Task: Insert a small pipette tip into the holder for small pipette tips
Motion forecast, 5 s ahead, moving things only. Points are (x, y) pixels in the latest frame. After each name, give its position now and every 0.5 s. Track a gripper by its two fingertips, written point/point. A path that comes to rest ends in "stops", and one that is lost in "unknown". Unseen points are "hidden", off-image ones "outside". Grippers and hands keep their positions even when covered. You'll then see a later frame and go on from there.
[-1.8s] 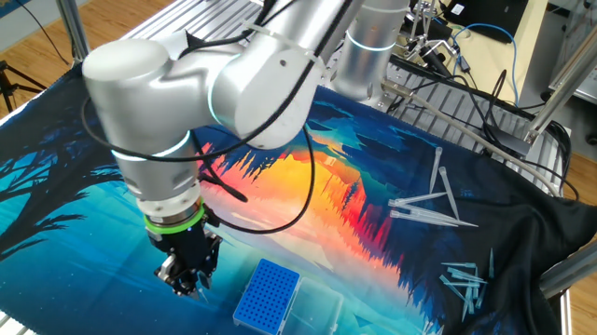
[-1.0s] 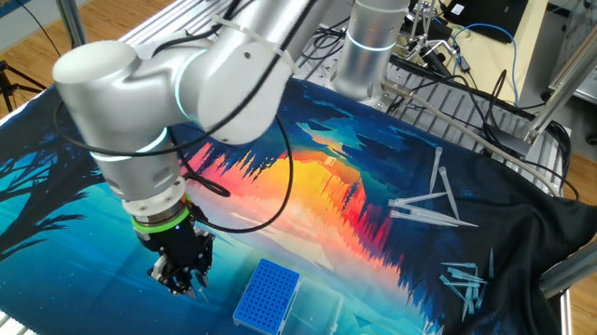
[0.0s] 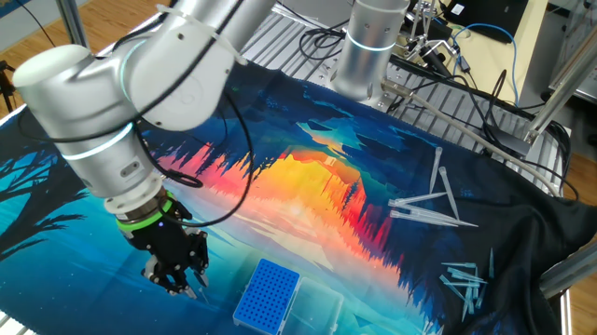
small clear pipette tip: (201, 293) (201, 293) (201, 293) (201, 293) (201, 293) (201, 293) (202, 293) (207, 291) (215, 288) (222, 285) (234, 284)
gripper: (199, 295)/(206, 287) (200, 295)/(207, 287) (201, 295)/(209, 288) (206, 293)/(206, 293) (204, 295)/(209, 289) (202, 299)/(210, 291) (204, 297)/(210, 291) (205, 295)/(207, 293) (207, 291)/(208, 289) (221, 286)/(222, 285) (233, 282)/(234, 281)

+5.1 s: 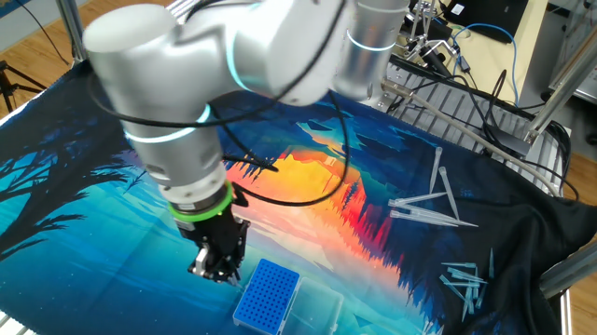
small clear pipette tip: (237, 284) (240, 283) (244, 284) (246, 285) (245, 286) (248, 286) (252, 287) (255, 289) (256, 292) (257, 296) (258, 299)
gripper: (235, 282)/(236, 280) (237, 282)/(238, 280) (243, 282)/(244, 280) (247, 284)/(248, 282) (246, 286)/(247, 284) (249, 284)/(249, 282) (249, 284)/(249, 282) (249, 285)/(249, 283) (248, 290)/(248, 288) stops

